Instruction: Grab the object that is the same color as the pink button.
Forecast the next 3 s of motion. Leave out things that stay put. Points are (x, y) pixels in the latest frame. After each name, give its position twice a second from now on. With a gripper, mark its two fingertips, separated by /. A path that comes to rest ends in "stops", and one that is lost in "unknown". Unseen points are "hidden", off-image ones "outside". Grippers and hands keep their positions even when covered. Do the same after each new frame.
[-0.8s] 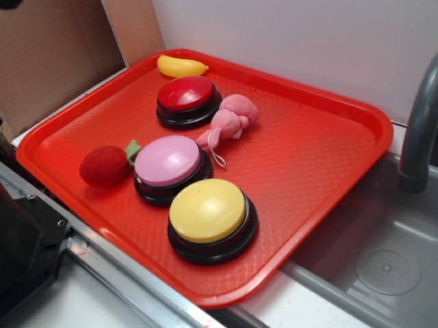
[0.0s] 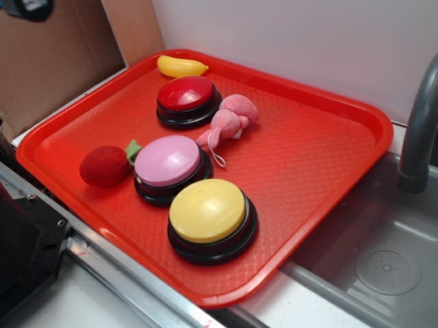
pink plush toy: (230, 120) (230, 120) (230, 120) (230, 117) (224, 101) (208, 66) (198, 45)
robot's right gripper: (8, 6)/(47, 15) (78, 39)/(129, 37) (163, 97)/(215, 92) (205, 132)/(253, 131) (214, 137)/(257, 135) (199, 106)/(227, 109) (168, 36)/(193, 42)

